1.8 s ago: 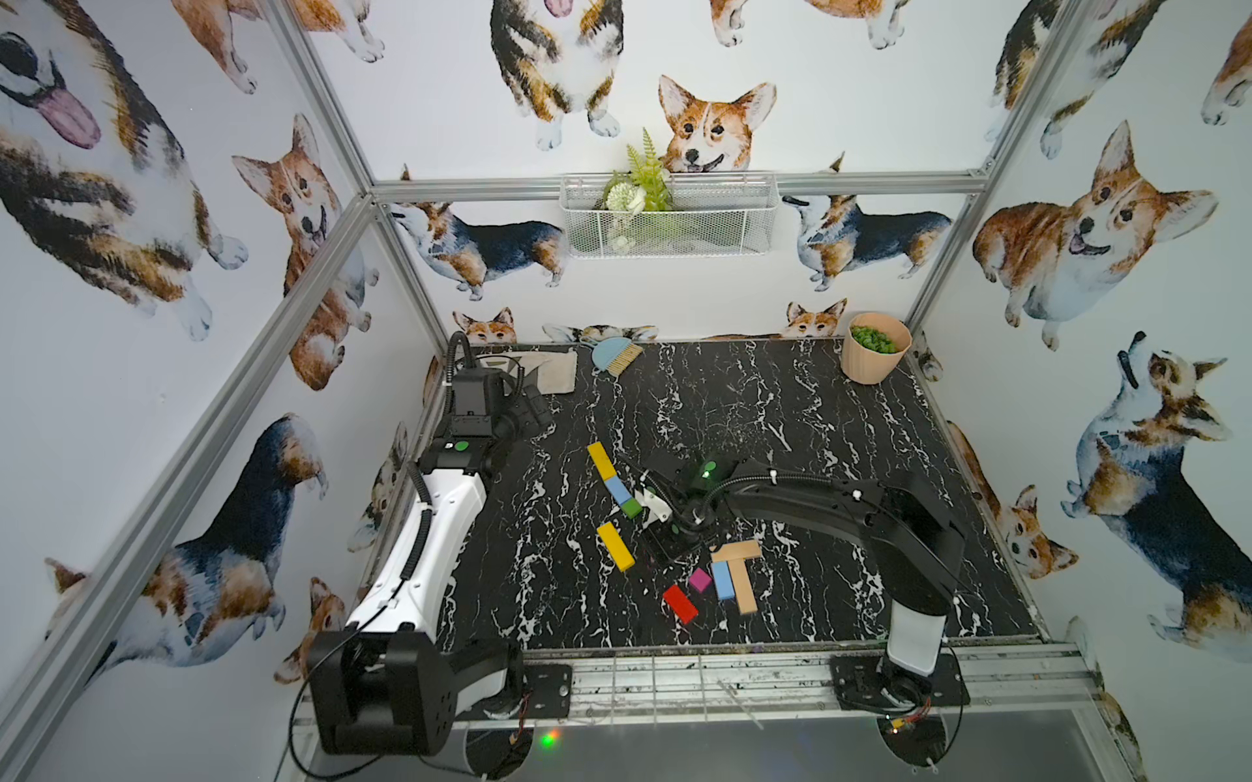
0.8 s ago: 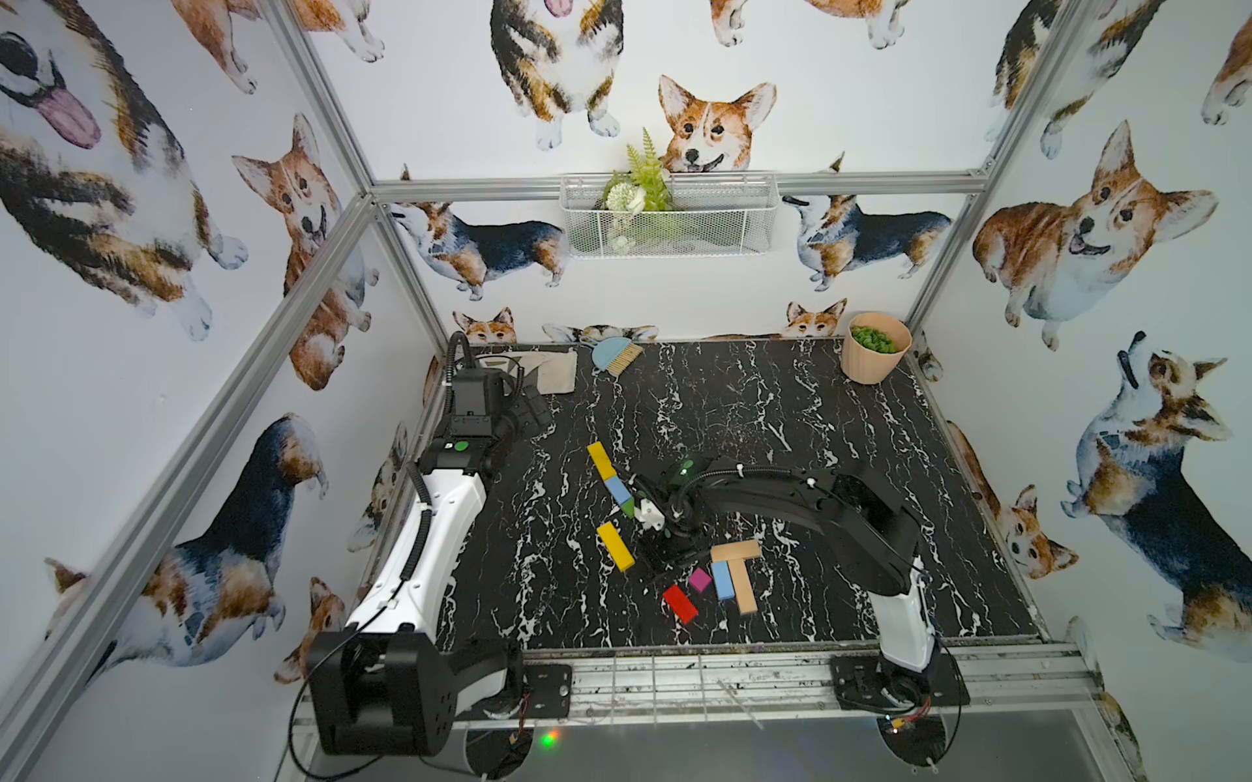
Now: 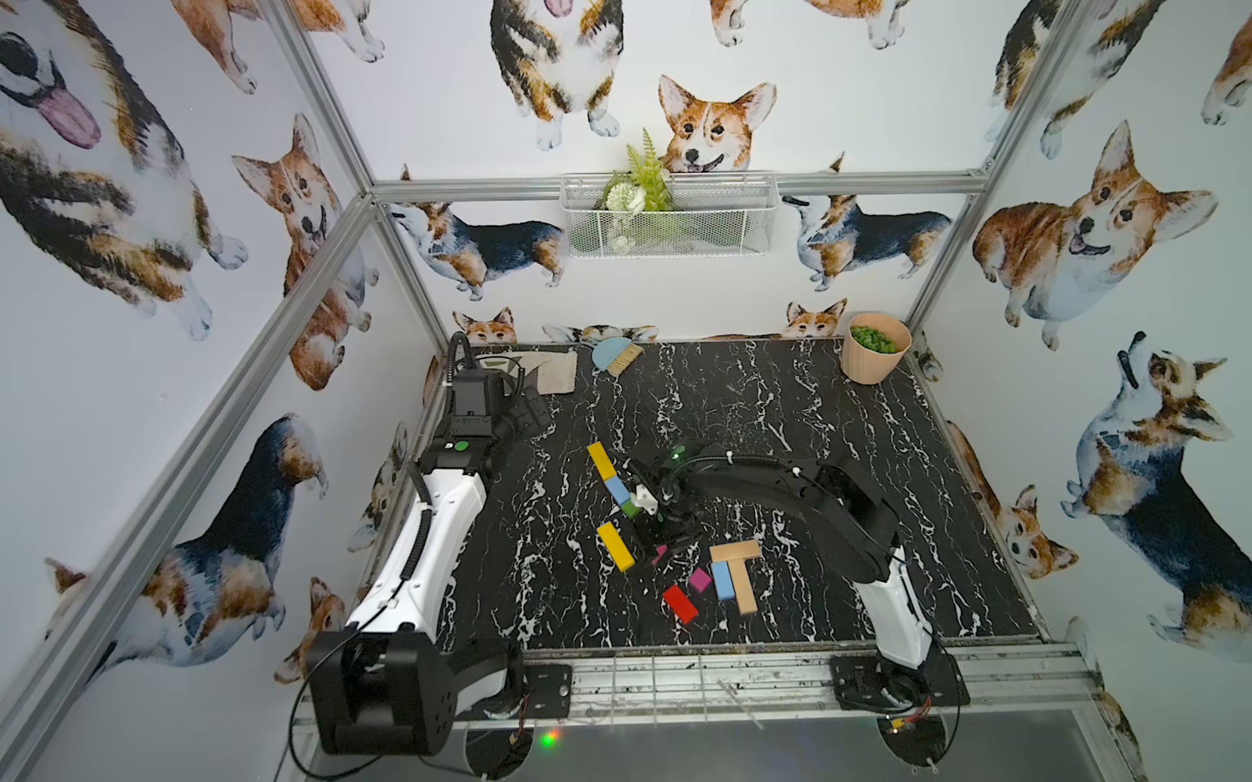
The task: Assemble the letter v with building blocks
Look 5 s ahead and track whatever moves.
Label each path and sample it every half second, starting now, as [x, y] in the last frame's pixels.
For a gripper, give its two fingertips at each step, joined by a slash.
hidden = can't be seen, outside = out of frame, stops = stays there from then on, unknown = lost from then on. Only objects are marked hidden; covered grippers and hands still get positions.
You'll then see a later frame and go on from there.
magenta rectangular block: [657, 549] [657, 547] [655, 545] [651, 547] [650, 547] [651, 547] [661, 536] [665, 525] [657, 485] stops
right gripper: [642, 542]/[667, 551] [642, 538]/[669, 540] [642, 534]/[667, 536] [640, 532]/[664, 534] [640, 535]/[663, 537] [640, 543]/[663, 542] [649, 534]/[672, 529] [654, 523]/[675, 517] [646, 481]/[669, 481] stops

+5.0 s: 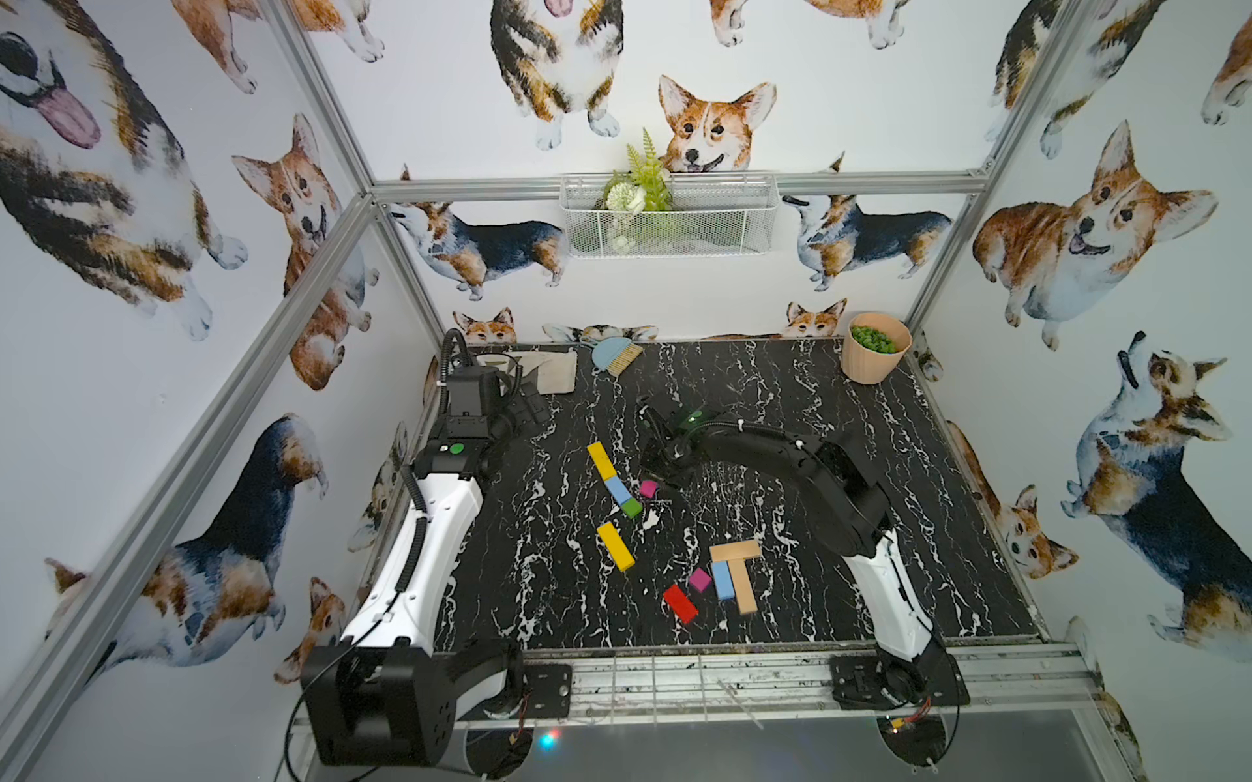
left gripper: [534, 426]/[542, 413] [534, 426]/[542, 413] [534, 426]/[542, 413] [543, 415]/[551, 400] [597, 411]/[601, 393] [642, 461]/[663, 454] [643, 468]/[668, 464] [642, 471]/[669, 471] [640, 473]/[665, 483] stops
right gripper: [644, 475]/[663, 483] [642, 473]/[663, 483] [642, 472]/[663, 481] [642, 449]/[662, 462] [706, 414]/[722, 432] [745, 424]/[765, 442] stops

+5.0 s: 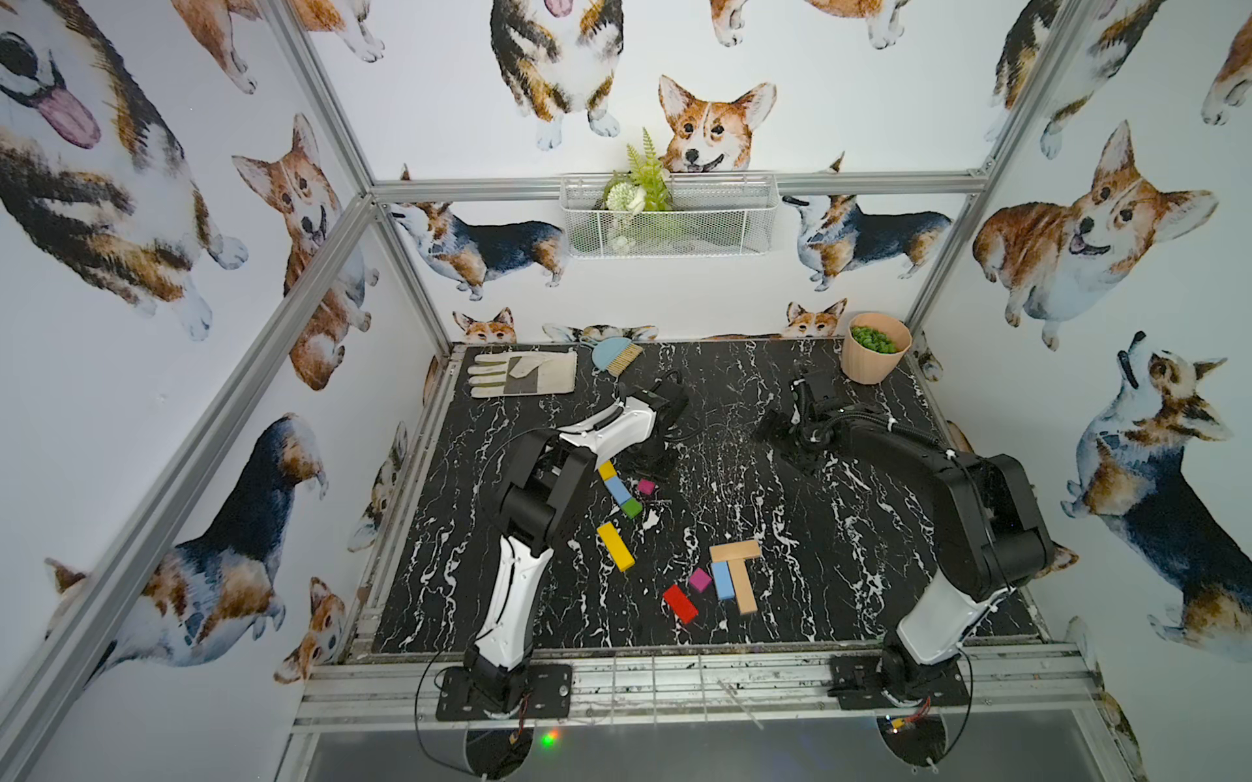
left gripper: [642, 473]/[661, 481] [642, 473]/[661, 481] [640, 475]/[659, 483] [638, 479]/[657, 487] [636, 481]/[655, 489] [636, 481]/[655, 489] [635, 481]/[656, 489] [634, 479]/[658, 489] [635, 454]/[658, 461] [575, 434]/[588, 426] [565, 433]/[578, 423]
right gripper: [753, 428]/[773, 446] [753, 428]/[773, 446] [753, 428]/[773, 446] [753, 428]/[773, 446] [753, 428]/[773, 446] [753, 428]/[773, 446] [753, 428]/[773, 446] [753, 428]/[773, 446] [749, 427]/[766, 445] [684, 417]/[699, 435] [668, 428]/[685, 444]

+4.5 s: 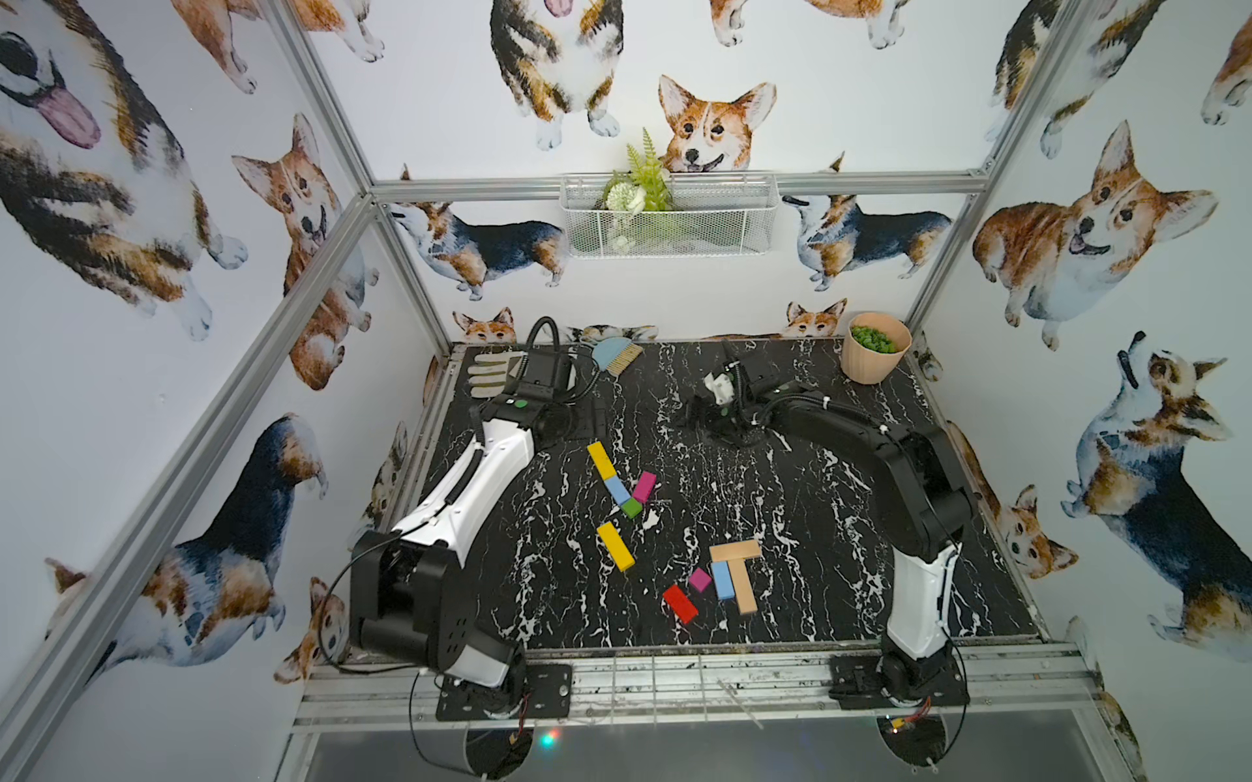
left gripper: [575, 434]/[589, 426] [566, 433]/[579, 424] [557, 431]/[569, 421] [548, 430]/[560, 418] stops
right gripper: [685, 416]/[700, 434] [669, 427]/[686, 444] [653, 437]/[672, 454] [638, 448]/[657, 463] [636, 450]/[656, 466] [636, 451]/[656, 466] [638, 448]/[658, 463] [637, 451]/[657, 467] [618, 509]/[640, 517] [601, 539]/[626, 540] [601, 547]/[630, 542]

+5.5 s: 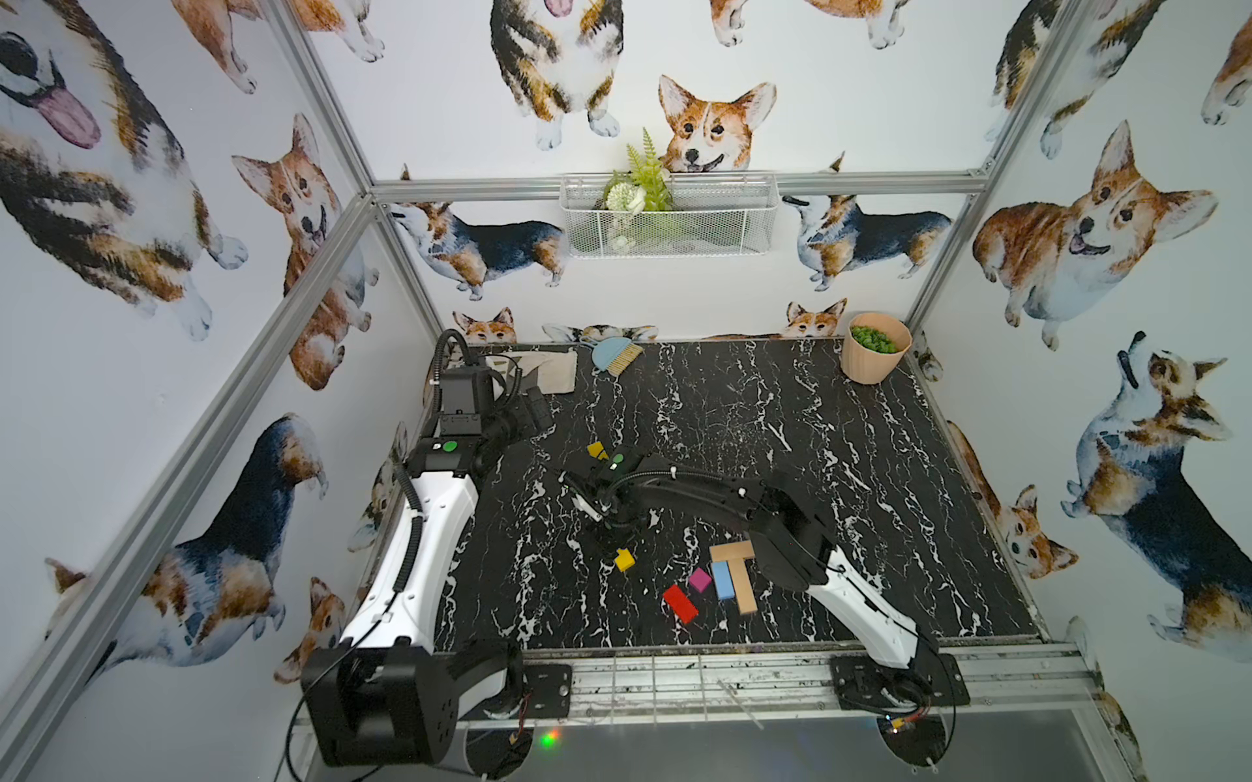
long yellow block: [616, 545] [616, 545] [620, 540] [644, 479] [663, 438] stops
left gripper: [538, 432]/[548, 418] [538, 432]/[548, 418] [536, 434]/[546, 420] [530, 434]/[540, 420] [542, 407]/[552, 391] [550, 401]/[560, 385] [552, 401]/[561, 385] [568, 394]/[573, 378] [612, 401]/[624, 392] [657, 432]/[681, 434] [655, 438]/[681, 444]
right gripper: [603, 549]/[630, 540] [604, 548]/[626, 538] [608, 542]/[630, 532] [632, 478]/[654, 470] [653, 432]/[675, 434] [657, 430]/[679, 436] [655, 434]/[681, 440] [658, 421]/[683, 431] [698, 416]/[719, 430] [736, 422]/[755, 440] [743, 424]/[763, 442]

